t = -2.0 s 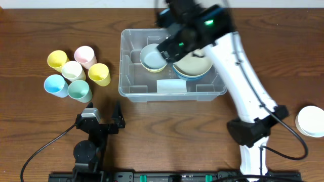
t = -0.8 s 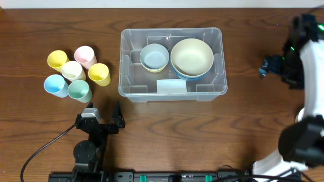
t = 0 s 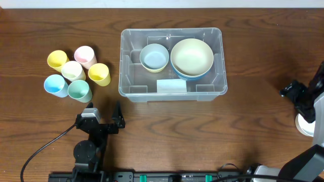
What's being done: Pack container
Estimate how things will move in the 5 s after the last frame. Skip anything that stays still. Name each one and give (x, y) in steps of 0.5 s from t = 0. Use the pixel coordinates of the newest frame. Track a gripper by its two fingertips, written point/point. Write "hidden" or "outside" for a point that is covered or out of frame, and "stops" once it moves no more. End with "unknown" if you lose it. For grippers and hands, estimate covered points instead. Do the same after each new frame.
small white bowl: (310, 121) (310, 121) (310, 121) (309, 123) (307, 124) (298, 111) (270, 56) hidden (156, 41) (155, 45) (154, 49)
robot's right gripper: (285, 95)/(304, 114) (302, 97)/(320, 118) (300, 107)/(311, 126) (298, 107)/(306, 121) (298, 114)/(298, 115) (291, 102)/(291, 102) (262, 44)/(262, 44) (170, 44)/(170, 44) (143, 52)/(143, 52) (139, 52)/(139, 52) (140, 60)/(142, 58)

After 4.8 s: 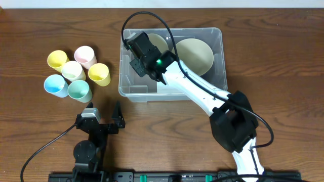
small white bowl: (154, 48) (154, 51) (154, 54) stops
robot's left gripper: (92, 102)/(118, 101) (92, 102)/(118, 101) (92, 102)/(118, 101) (92, 102)/(118, 101) (92, 102)/(118, 101) (91, 103)/(118, 104) (86, 75)/(118, 75) (84, 72)/(111, 62) (83, 75)/(104, 64) (83, 72)/(103, 63) (87, 77)/(104, 69)
robot's right gripper: (140, 58)/(140, 58) (140, 61)/(152, 52) (144, 50)/(162, 38) (240, 20)/(273, 25) (306, 34)/outside (309, 34)/outside stops

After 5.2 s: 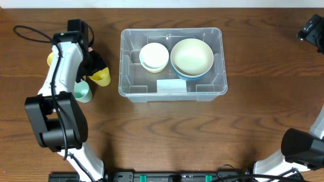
yellow cup: (100, 74) (100, 74) (100, 74) (101, 73) (99, 66) (124, 61) (158, 72) (166, 75) (167, 77) stops
robot's left gripper: (84, 77)/(100, 69) (85, 74)/(97, 66) (87, 76)/(97, 70) (93, 74)/(93, 74) (89, 71)/(90, 71) (116, 59)/(116, 59) (148, 71)/(148, 71) (156, 73)/(157, 73) (157, 76)/(157, 76) (153, 75)/(160, 76) (135, 60)/(149, 60)

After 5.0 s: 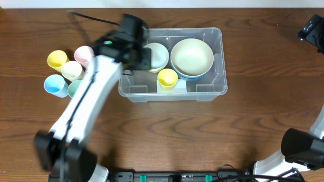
pink cup: (86, 57) (86, 57) (86, 57) (86, 57) (84, 56) hidden hidden hidden hidden hidden (168, 77)
robot's left gripper: (135, 60)/(149, 60) (94, 42)/(114, 39) (85, 47)/(104, 46) (93, 58)/(95, 57) (95, 53)/(95, 53) (125, 46)/(125, 46) (168, 64)/(169, 64) (170, 72)/(170, 72) (171, 74)/(171, 74) (174, 76)/(176, 77) (163, 67)/(178, 75)

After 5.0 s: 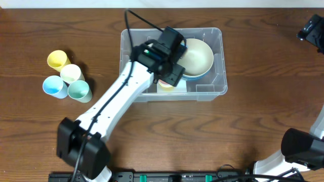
green cup: (80, 91) (80, 91) (80, 91) (80, 91) (81, 91) (83, 92) (84, 92) hidden (141, 44) hidden hidden
robot's left gripper: (163, 67)/(178, 75) (92, 60)/(113, 59) (86, 89)/(103, 84) (85, 90)/(101, 85) (86, 89)/(100, 86) (91, 91)/(95, 90) (94, 94)/(95, 94) (101, 71)/(102, 70) (150, 50)/(151, 50) (170, 63)/(171, 63) (171, 73)/(171, 73)

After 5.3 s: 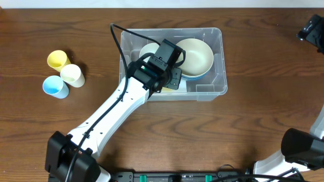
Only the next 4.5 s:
white cup: (72, 75) (72, 75) (72, 75) (72, 75) (72, 75) (74, 76) (76, 78) (87, 73) (100, 64) hidden
robot's left gripper: (169, 74)/(174, 76) (160, 68)/(180, 73) (80, 55)/(109, 49) (62, 71)/(86, 62) (73, 75)/(89, 70) (80, 74)/(86, 72) (83, 73)/(84, 73) (93, 71)/(93, 71) (116, 64)/(117, 64) (143, 81)/(143, 81)

